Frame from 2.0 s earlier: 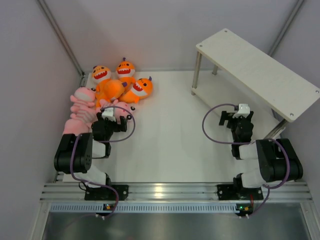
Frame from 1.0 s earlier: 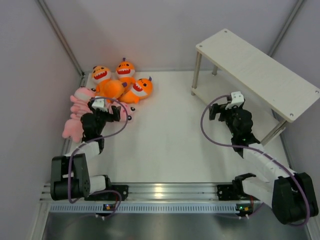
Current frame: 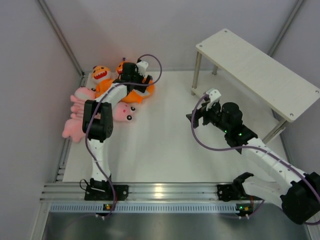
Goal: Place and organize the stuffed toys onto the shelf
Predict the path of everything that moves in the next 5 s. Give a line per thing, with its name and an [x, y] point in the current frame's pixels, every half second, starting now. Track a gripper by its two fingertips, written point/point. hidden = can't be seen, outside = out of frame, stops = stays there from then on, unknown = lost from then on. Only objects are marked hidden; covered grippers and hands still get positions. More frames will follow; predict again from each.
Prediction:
orange shark plush: [140, 91] [142, 96] [148, 99] [151, 101] [155, 96] [193, 58] [227, 37] [232, 40] [235, 42] [236, 45] [233, 47]
orange shark plush: [111, 91] [113, 95] [117, 100] stops
pink striped plush: [119, 111] [117, 118] [117, 122] stops
robot's left gripper: [133, 80]/[146, 87] [145, 90]/[145, 90] [150, 87]/[150, 87] [153, 95]/[153, 95] [148, 91]/[155, 91] [132, 66]/[150, 71] [132, 72]/[149, 78] [133, 76]/[149, 82] [134, 78]/[151, 84] [134, 87]/[149, 95] [133, 90]/[148, 99]
robot's right gripper: [187, 115]/[201, 104] [184, 117]/[198, 105] [151, 132]/[150, 116] [146, 119]/[137, 112] [142, 107]/[142, 106] [173, 55]/[173, 53] [211, 44]/[212, 42] [216, 48]/[217, 45] [215, 59]/[223, 39] [213, 71]/[220, 50] [212, 64]/[231, 44]

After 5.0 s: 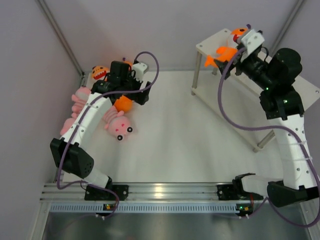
orange shark plush: [233, 47] [233, 48] [231, 43] [231, 41] stops
orange shark plush: [118, 102] [118, 102] [118, 102] [118, 102] [118, 102] [119, 97] [131, 87] [138, 94] [140, 92] [142, 88] [149, 84]
pink striped plush: [117, 123] [117, 123] [117, 123] [117, 123] [117, 123] [121, 124] [127, 127] stops
robot's left gripper: [133, 90]/[148, 99] [132, 93]/[147, 102] [132, 93]/[146, 102] [128, 92]/[142, 100] [120, 91]/[132, 99] [126, 97]/[126, 97] [130, 75]/[130, 75] [136, 84]/[136, 84] [137, 82]/[137, 82] [137, 78]/[137, 78] [128, 73]/[140, 73]
robot's right gripper: [215, 59]/[235, 41] [234, 48]/[249, 54] [230, 44]/[238, 53] [231, 41]/[242, 51] [232, 33]/[249, 41] [201, 47]/[222, 39] [143, 121]/[141, 101] [132, 129]/[131, 111] [139, 111]/[152, 97] [131, 110]/[141, 101] [149, 101]/[149, 100]

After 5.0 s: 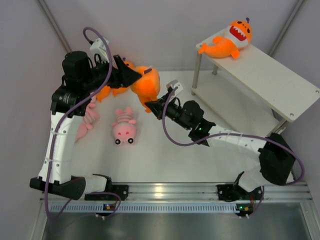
orange shark plush: [146, 86] [199, 63] [255, 56] [261, 61] [260, 62] [260, 64] [266, 65] [271, 66] [276, 70] [271, 64] [260, 57]
robot's left gripper: [130, 74]/[140, 74] [112, 61]/[131, 61] [122, 73]/[139, 76] [124, 73]/[140, 76] [125, 73]/[141, 76] [125, 72]/[141, 76] [124, 73]/[140, 77] [124, 72]/[140, 77] stops
robot's right gripper: [147, 101]/[147, 101] [210, 77]/[211, 77] [282, 74]/[283, 74] [275, 83]/[280, 83] [254, 82]/[279, 80] [264, 59]/[290, 54] [260, 46]/[277, 42] [262, 52]/[266, 51] [285, 57]/[285, 57] [286, 57]/[286, 57] [271, 49]/[271, 50]

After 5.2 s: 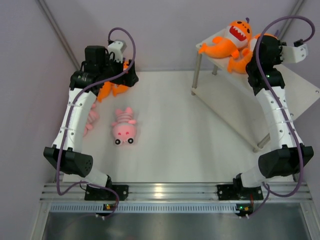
orange shark plush: [125, 76] [125, 76] [125, 76] [125, 76] [125, 77] [126, 77] [127, 77] [130, 80] [134, 81] [143, 82] [147, 93]
robot's left gripper: [121, 74]/[138, 79] [121, 75]/[137, 79] [120, 75]/[137, 79] [120, 76]/[137, 81] [119, 77]/[135, 83] [121, 66]/[133, 69] [116, 72]/[129, 73] [129, 74]/[129, 74] [135, 75]/[136, 75] [142, 83]/[142, 83] [146, 88]/[146, 88]
robot's right gripper: [268, 47]/[268, 48] [266, 45]/[266, 45] [262, 45]/[262, 46] [264, 39]/[268, 53] [257, 32]/[273, 48] [263, 40]/[286, 50] [255, 49]/[280, 54] [256, 55]/[281, 59] [215, 75]/[236, 59] [151, 125]/[149, 106] [143, 118]/[135, 106]

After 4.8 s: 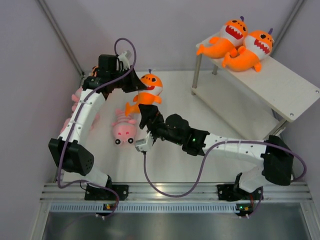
orange shark plush: [147, 92] [148, 95] [171, 71] [249, 56] [270, 75] [276, 79] [275, 80] [275, 80] [274, 77] [273, 73] [273, 73]
robot's left gripper: [146, 88]/[146, 88] [147, 90]/[147, 90] [118, 80]/[132, 76] [119, 85]/[133, 82] [121, 86]/[134, 82] [122, 87]/[134, 83] [122, 87]/[134, 83] [122, 89]/[135, 86] [123, 89]/[135, 87] [124, 91]/[136, 88] [116, 84]/[129, 88]
robot's right gripper: [144, 119]/[138, 106] [137, 105]/[137, 105] [161, 77]/[161, 76] [242, 54]/[244, 53] [258, 75]/[258, 74] [250, 91]/[254, 83] [242, 98]/[256, 79] [278, 43]/[313, 44] [284, 65]/[302, 76] [281, 58]/[301, 67] [286, 46]/[315, 51]

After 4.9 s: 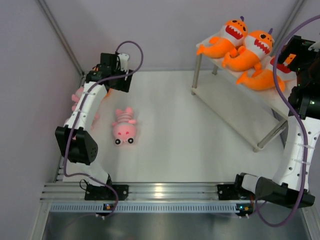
orange shark plush: [102, 81] [102, 81] [102, 81] [104, 87] [128, 88] [138, 95] [143, 102] [144, 102] [150, 99] [194, 82] [245, 47]
robot's left gripper: [115, 84]/[128, 88] [105, 70]/[116, 72] [98, 82]/[111, 81] [105, 86]/[106, 85] [128, 91]/[129, 91] [138, 95]/[140, 96] [143, 103]/[144, 104] [143, 102]/[144, 103] [131, 87]/[147, 94] [117, 81]/[135, 87] [121, 83]/[138, 90]
robot's right gripper: [285, 47]/[313, 52] [288, 46]/[319, 49] [272, 53]/[302, 52] [263, 53]/[292, 49] [188, 84]/[202, 61] [139, 128]/[131, 111] [134, 124]/[123, 110] [131, 113]/[130, 112] [141, 111]/[141, 110] [181, 80]/[181, 79] [254, 42]/[256, 41]

